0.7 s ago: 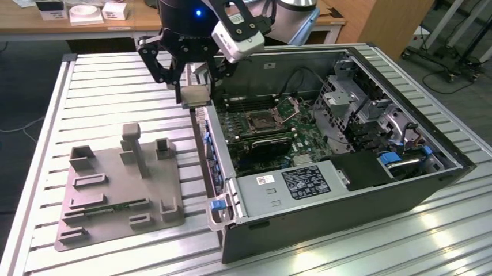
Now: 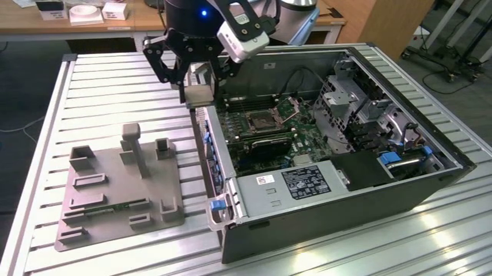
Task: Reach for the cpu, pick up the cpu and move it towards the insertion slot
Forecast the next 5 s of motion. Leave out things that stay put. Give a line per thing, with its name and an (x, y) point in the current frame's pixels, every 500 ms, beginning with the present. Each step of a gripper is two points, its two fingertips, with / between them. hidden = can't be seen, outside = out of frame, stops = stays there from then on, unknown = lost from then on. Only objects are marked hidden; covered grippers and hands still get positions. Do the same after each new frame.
silver square CPU: (198, 96) (201, 97) (204, 98) (210, 97) (214, 97) (218, 97) (222, 97) (227, 96) (231, 96) (235, 95) (239, 95)
gripper: (233, 130)/(207, 133) (234, 131)/(208, 134) (237, 132)/(212, 135) (242, 131)/(217, 135) (246, 131)/(221, 134) (250, 130)/(225, 134) (253, 130)/(229, 134) (257, 130)/(232, 133) (260, 129)/(236, 133) (264, 129)/(240, 132) (268, 128)/(244, 132)

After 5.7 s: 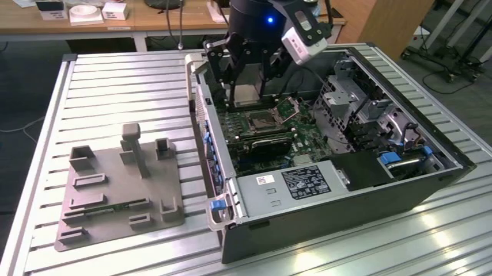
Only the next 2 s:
silver square CPU: (246, 94) (251, 94) (256, 93) (262, 93) (267, 92)
gripper: (274, 127)/(251, 131) (278, 127)/(255, 130) (283, 126)/(260, 129) (288, 125)/(266, 129) (293, 124)/(271, 127)

